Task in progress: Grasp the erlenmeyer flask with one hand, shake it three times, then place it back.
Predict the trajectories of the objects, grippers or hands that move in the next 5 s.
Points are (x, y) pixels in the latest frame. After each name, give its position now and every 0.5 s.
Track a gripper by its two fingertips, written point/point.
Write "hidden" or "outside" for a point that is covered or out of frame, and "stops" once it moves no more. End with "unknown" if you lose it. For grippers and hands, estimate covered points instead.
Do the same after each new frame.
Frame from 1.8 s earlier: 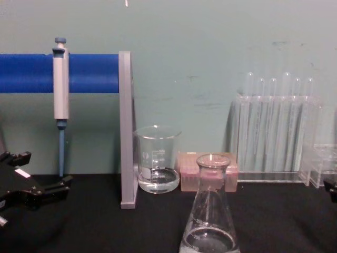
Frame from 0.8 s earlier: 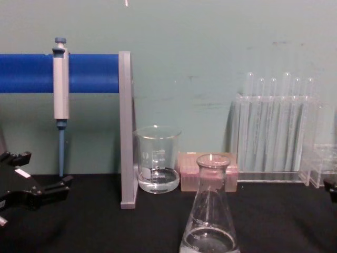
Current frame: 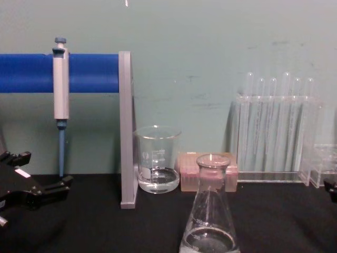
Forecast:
robot's right gripper: (328, 182)/outside (315, 182)/outside (276, 179)/(312, 158) (259, 187)/(294, 166) (248, 202)/(286, 182) (227, 200)/(264, 180) (208, 190)/(243, 169) (191, 184)/(224, 164) (183, 184)/(216, 164) stops

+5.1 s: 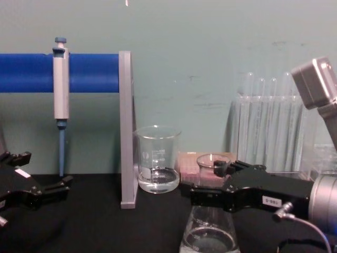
glass erlenmeyer flask: (210, 212) (210, 212) (211, 212) (211, 206) (214, 187) (217, 159) (217, 142) (221, 140) (219, 142) (197, 146) (199, 145)
robot's right gripper: (183, 185)/(216, 165) (186, 182)/(212, 166) (192, 178)/(207, 169) (192, 177)/(207, 168) (199, 146)/(214, 138) (202, 120)/(217, 114) (200, 98)/(216, 92) (205, 100)/(221, 94) (202, 102)/(219, 96) (180, 104)/(196, 98) (149, 106)/(166, 99)

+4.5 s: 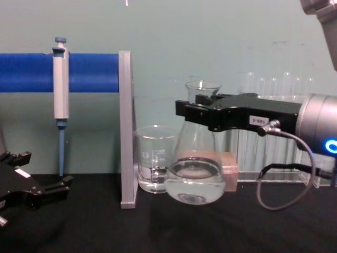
glass erlenmeyer flask: (197, 146) (199, 145) (201, 144) (203, 142) (232, 141) (261, 139) (268, 139) (269, 139) (248, 140) (217, 143) (186, 147)
robot's right gripper: (180, 104)/(196, 98) (149, 106)/(166, 99) (145, 107)/(162, 101) (187, 101)/(204, 95) (225, 100)/(242, 94) (248, 99)/(266, 93) (261, 100)/(280, 95) (258, 99)/(276, 94) (236, 101)/(253, 96) (200, 101)/(217, 96) (164, 106)/(181, 100)

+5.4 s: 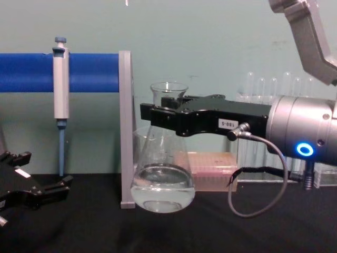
glass erlenmeyer flask: (164, 151) (185, 147) (206, 144) (226, 141) (249, 141) (272, 142) (268, 142) (245, 142) (223, 142) (218, 146) (217, 155)
robot's right gripper: (145, 108)/(162, 101) (140, 108)/(157, 101) (171, 102)/(188, 96) (211, 101)/(228, 95) (245, 101)/(263, 96) (265, 101)/(284, 96) (264, 102)/(283, 97) (240, 101)/(258, 96) (208, 102)/(226, 97) (202, 106)/(219, 100) (202, 111)/(219, 106)

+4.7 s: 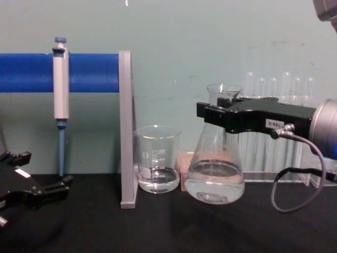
glass erlenmeyer flask: (216, 148) (218, 159) (219, 171) (220, 182) (221, 189) (221, 196) (222, 203) (223, 206) stops
robot's right gripper: (201, 106)/(219, 101) (203, 117)/(220, 111) (204, 131)/(221, 125) (205, 141)/(222, 136) (204, 151)/(221, 145) (204, 157)/(220, 150) (205, 164)/(221, 158) (205, 168)/(222, 161) stops

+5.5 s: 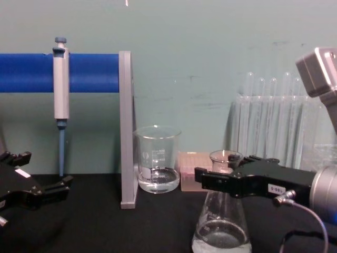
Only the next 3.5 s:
robot's right gripper: (198, 171)/(230, 159) (197, 173)/(233, 158) (205, 179)/(241, 164) (238, 172)/(274, 159) (267, 158)/(308, 148) (272, 170)/(314, 161) (266, 177)/(307, 167) (266, 177)/(307, 167)

